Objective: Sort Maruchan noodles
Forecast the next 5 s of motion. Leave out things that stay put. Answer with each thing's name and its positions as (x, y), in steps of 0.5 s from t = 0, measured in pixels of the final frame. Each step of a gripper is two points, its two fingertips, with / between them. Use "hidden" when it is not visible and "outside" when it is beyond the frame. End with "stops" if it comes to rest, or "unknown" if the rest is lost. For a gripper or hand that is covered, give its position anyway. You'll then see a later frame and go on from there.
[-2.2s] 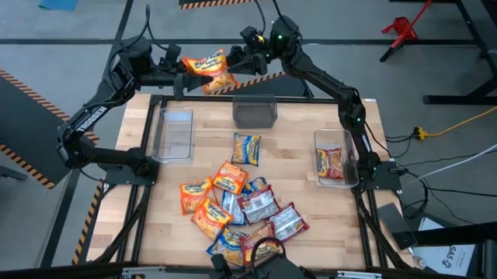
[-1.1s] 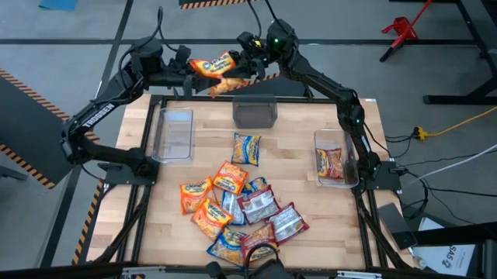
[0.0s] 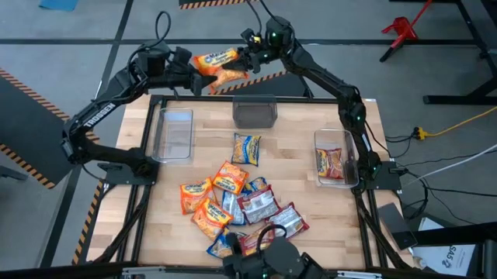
orange Maruchan noodle packet: (220, 68) (239, 68) (249, 77) (258, 88) (255, 99) (251, 104) (251, 106) (253, 108) (255, 112) stops
robot's left gripper: (212, 75)/(216, 78) (191, 72)/(197, 74) (188, 72)/(194, 75) (187, 75)/(193, 78) (187, 75)/(193, 78) (187, 75)/(193, 78) (187, 75)/(193, 79) (189, 78)/(195, 81) (191, 83)/(197, 86) stops
robot's right gripper: (224, 63)/(223, 63) (239, 62)/(240, 63) (266, 79)/(268, 79) (272, 81)/(273, 80) (252, 100)/(253, 101) (250, 102)/(251, 102) (252, 103)/(253, 103) (253, 104)/(254, 104) (253, 109)/(256, 109) (255, 113)/(261, 112) (263, 103)/(270, 99)

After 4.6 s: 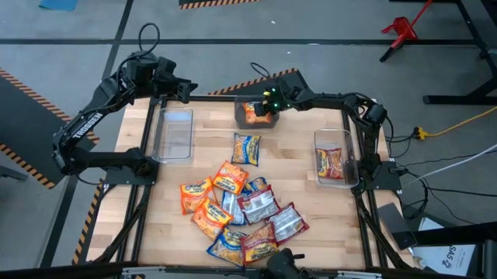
robot's right gripper: (255, 111)/(261, 110) (265, 102)/(272, 98) (268, 111)/(272, 107) (261, 120)/(265, 116) (252, 115)/(256, 111) (267, 115)/(271, 110) (274, 114)/(278, 110) (256, 122)/(260, 117) (250, 127)/(253, 122) (261, 114)/(265, 109) (273, 126)/(276, 121)

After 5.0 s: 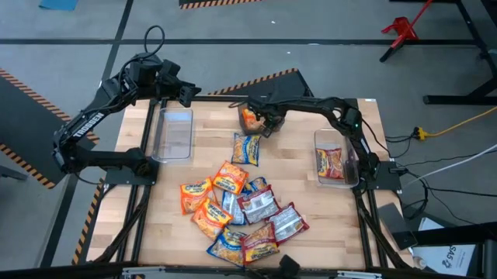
red noodle packet with white label: (287, 222) (287, 222) (287, 222) (287, 222) (287, 223) (288, 224) (288, 226) (288, 226) (288, 226) (287, 222) (284, 212)
robot's left gripper: (195, 86)/(201, 90) (195, 86)/(201, 90) (195, 86)/(201, 90) (199, 93)/(203, 97) (193, 93)/(195, 98) (196, 93)/(198, 98) (196, 94)/(199, 99) (196, 94)/(199, 99) (196, 92)/(199, 98) (198, 94)/(200, 99) (211, 97)/(212, 103)
robot's right gripper: (273, 126)/(276, 121) (264, 125)/(267, 121) (271, 114)/(275, 111) (266, 111)/(270, 107) (289, 154)/(292, 149) (272, 199)/(280, 187) (264, 207)/(270, 196) (263, 210)/(267, 198) (269, 207)/(274, 198) (294, 208)/(302, 195) (298, 229)/(306, 214)

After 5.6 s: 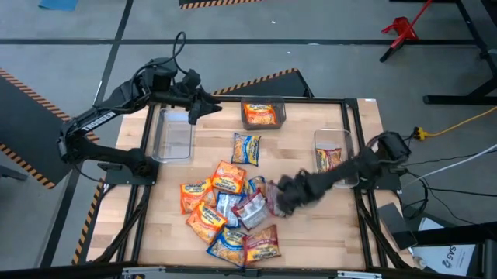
red noodle packet with white label: (281, 199) (278, 196) (275, 194) (274, 191) (275, 189) (273, 181) (284, 163) (295, 163) (302, 166) (319, 163) (331, 162)
red Maruchan noodle packet: (252, 210) (252, 210) (252, 211) (254, 210) (259, 209) (259, 195) (271, 167) (284, 165) (273, 172) stops
robot's right gripper: (283, 197)/(292, 183) (272, 185)/(281, 172) (263, 199)/(273, 186) (261, 197)/(272, 183) (271, 192)/(277, 186) (272, 183)/(273, 183) (279, 163)/(279, 163) (289, 165)/(289, 165) (291, 163)/(291, 163) (324, 151)/(324, 151) (337, 159)/(337, 159)

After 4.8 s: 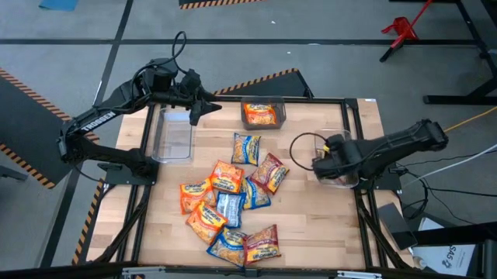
red Maruchan noodle packet: (269, 174) (269, 174) (269, 174) (269, 174) (270, 174) (270, 174) (271, 174) (286, 164) (317, 138) (328, 129) (330, 132)
robot's right gripper: (335, 159)/(335, 159) (337, 158)/(337, 158) (318, 163)/(327, 159) (279, 181)/(283, 167) (280, 188)/(278, 171) (270, 186)/(268, 170) (271, 179)/(271, 175) (287, 164)/(287, 163) (313, 136)/(314, 135) (327, 125)/(329, 125) (325, 126)/(328, 127)

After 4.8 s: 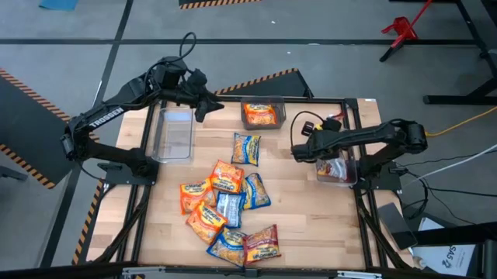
red Maruchan noodle packet: (330, 131) (330, 135) (330, 139) stops
red Maruchan noodle packet: (262, 245) (262, 245) (262, 245) (262, 245) (262, 245) (262, 245) (262, 245) (262, 246) (266, 243) (273, 239) (274, 232)
robot's left gripper: (222, 100)/(224, 106) (222, 100)/(224, 106) (221, 101)/(224, 106) (221, 101)/(224, 107) (222, 101)/(224, 107) (223, 107)/(224, 113) stops
robot's right gripper: (327, 125)/(328, 126) (322, 127)/(332, 132) (315, 144)/(329, 143) (313, 162)/(322, 162) (312, 165)/(320, 164) (277, 177)/(281, 171) (268, 233)/(267, 219) (264, 245)/(260, 228) (269, 238)/(268, 226) (274, 232)/(274, 231) (283, 201)/(283, 201)

